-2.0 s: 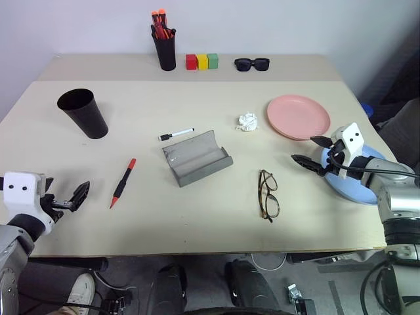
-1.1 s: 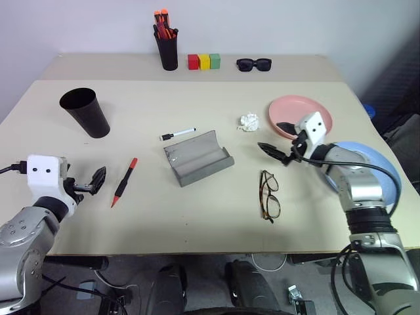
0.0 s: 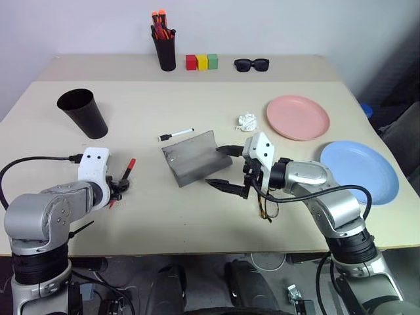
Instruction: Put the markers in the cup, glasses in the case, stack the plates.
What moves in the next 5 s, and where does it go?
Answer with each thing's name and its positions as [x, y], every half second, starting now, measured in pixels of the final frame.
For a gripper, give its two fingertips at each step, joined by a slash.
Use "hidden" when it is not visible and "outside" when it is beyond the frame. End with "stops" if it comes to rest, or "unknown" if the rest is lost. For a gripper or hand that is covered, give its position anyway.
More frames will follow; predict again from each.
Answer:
red and black marker: [123, 182] [84, 126] [48, 56] [69, 66] [81, 83] [92, 100] [97, 107] [97, 107] hidden [97, 107] [97, 107]
white marker with black cap: [178, 134] [179, 134] [182, 133] [182, 133] [182, 133] [182, 133] [182, 133] [179, 134] hidden [65, 49] hidden
left gripper: [110, 178]/[127, 183] [86, 132]/[93, 133] [56, 72]/[62, 72] [82, 82]/[90, 83] [119, 101]/[131, 106] [156, 121]/[171, 129] [174, 128]/[190, 140] [176, 131]/[182, 135] [80, 41]/[85, 41] [68, 64]/[73, 64] [74, 77]/[80, 77]
right gripper: [205, 180]/[216, 149] [189, 170]/[201, 139] [172, 151]/[188, 121] [182, 147]/[200, 119] [200, 155]/[218, 127] [219, 163]/[236, 135] [228, 171]/[246, 144] [227, 171]/[246, 144] [196, 135]/[219, 109] [181, 142]/[202, 117] [181, 146]/[202, 120]

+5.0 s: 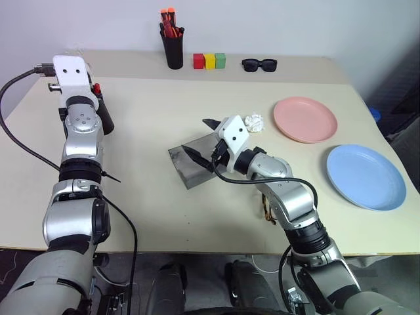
tortoiseshell eyeglasses: [272, 196] [272, 196] [272, 196] [272, 196] [272, 196] [272, 196] [272, 196] [271, 197] [267, 198] [263, 199] [262, 199]
left gripper: [74, 77]/[80, 77] [100, 108]/[126, 107] [155, 146]/[170, 152] [199, 177]/[205, 185] [195, 172]/[199, 183] [194, 166]/[196, 175] [186, 169]/[189, 178] [183, 175]/[187, 184] [184, 177]/[189, 185] [188, 181]/[192, 190] [188, 185]/[193, 194]
right gripper: [181, 146]/[202, 120] [201, 155]/[220, 129] [226, 167]/[243, 140] [247, 180]/[261, 151] [248, 181]/[263, 152] [255, 179]/[269, 150] [276, 187]/[283, 155] [279, 195]/[279, 164] [269, 200]/[266, 173] [263, 197]/[263, 188] [261, 196]/[262, 191]

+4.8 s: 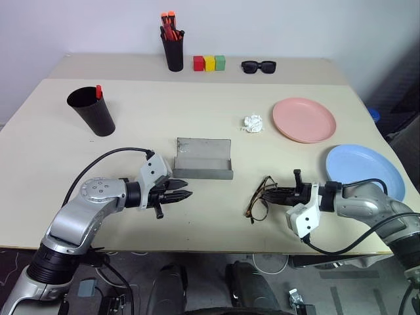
red and black marker: [97, 107] [97, 107] [97, 107] [97, 107] [97, 107] [97, 107] [97, 107] [95, 108] [91, 110] [91, 110] [87, 110]
tortoiseshell eyeglasses: [262, 199] [262, 198] [260, 196] [250, 174] [225, 165] [200, 156] [184, 151] [181, 153] [176, 157] [172, 160] [171, 161]
pink plate: [304, 119] [304, 119] [304, 119] [304, 119] [304, 119] [304, 119] [304, 119] [302, 119] [298, 117] stops
left gripper: [188, 184]/[193, 193] [190, 186]/[194, 195] [190, 186]/[195, 195] [184, 184]/[190, 192] [172, 180]/[178, 188] [160, 177]/[166, 184] [151, 174]/[158, 181] [147, 175]/[154, 182] [143, 177]/[150, 184] [139, 178]/[147, 185] [129, 180]/[137, 186]
right gripper: [261, 196]/[262, 191] [261, 195]/[261, 190] [259, 192]/[259, 188] [252, 171]/[253, 166] [233, 164]/[234, 160] [215, 158]/[215, 153] [199, 156]/[201, 145] [193, 159]/[199, 140] [195, 159]/[201, 141] [191, 162]/[197, 142] [180, 162]/[183, 148]

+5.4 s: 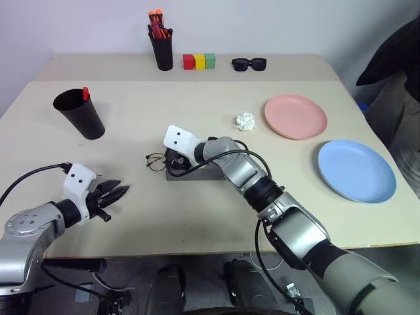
tortoiseshell eyeglasses: [170, 161] [170, 159] [169, 159] [169, 159] [169, 157] [179, 148] [191, 148] [199, 155] stops
left gripper: [121, 181]/[129, 186] [121, 180]/[129, 186] [121, 180]/[129, 186] [121, 180]/[129, 186] [121, 181]/[130, 186] [122, 182]/[131, 187] [126, 180]/[135, 186] [130, 179]/[138, 185] [132, 178]/[140, 184] [135, 178]/[142, 184] [135, 177]/[143, 183]
right gripper: [171, 163]/[173, 152] [170, 160]/[172, 153] [170, 162]/[172, 150] [168, 163]/[170, 149] [167, 159]/[169, 152] [179, 149]/[180, 143] [191, 150]/[193, 144] [201, 156]/[203, 146] [205, 157]/[207, 143] [200, 157]/[201, 150] [199, 158]/[200, 151]

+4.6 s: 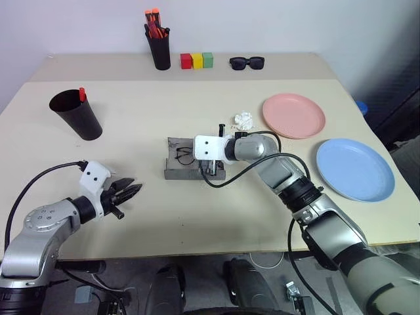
red and black marker: [85, 111] [85, 111] [85, 111] [91, 109] [95, 108] stops
gray glasses case: [195, 159] [195, 159] [195, 159] [200, 159] [202, 160] [200, 168] [196, 177] stops
tortoiseshell eyeglasses: [198, 158] [198, 158] [195, 161] [197, 163] [200, 163] [198, 168] hidden hidden hidden hidden hidden
pink plate: [294, 116] [294, 116] [294, 116] [300, 118] [304, 119] [304, 119] [304, 119] [304, 119] [307, 116] [336, 120] [364, 145]
left gripper: [135, 179]/[142, 184] [135, 176]/[143, 182] [135, 178]/[144, 183] [149, 147]/[158, 153] [182, 125]/[189, 131] [201, 139]/[204, 146] [196, 160]/[198, 169] [195, 162]/[200, 172] [195, 160]/[202, 168] [198, 160]/[204, 168] [202, 158]/[208, 166]
right gripper: [198, 157]/[199, 151] [199, 158]/[200, 151] [194, 162]/[195, 155] [204, 154]/[205, 149] [238, 171]/[239, 167] [261, 176]/[262, 172] [268, 153]/[272, 149] [282, 138]/[284, 128] [290, 136]/[292, 127] [318, 143]/[320, 137] [335, 164]/[346, 149]

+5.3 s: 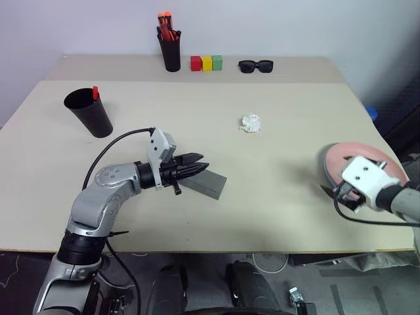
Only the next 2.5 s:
crumpled white paper ball: [251, 123] [250, 123] [248, 120] [267, 122] [314, 141] [361, 159]
left gripper: [203, 156]/[209, 164] [191, 158]/[197, 166] [184, 160]/[192, 167] [177, 157]/[185, 164] [155, 151]/[163, 157] [132, 145]/[141, 150]
right gripper: [321, 186]/[344, 157] [250, 141]/[267, 122] [241, 125]/[253, 116] [251, 124]/[262, 118] [268, 132]/[285, 122] [284, 140]/[308, 126]

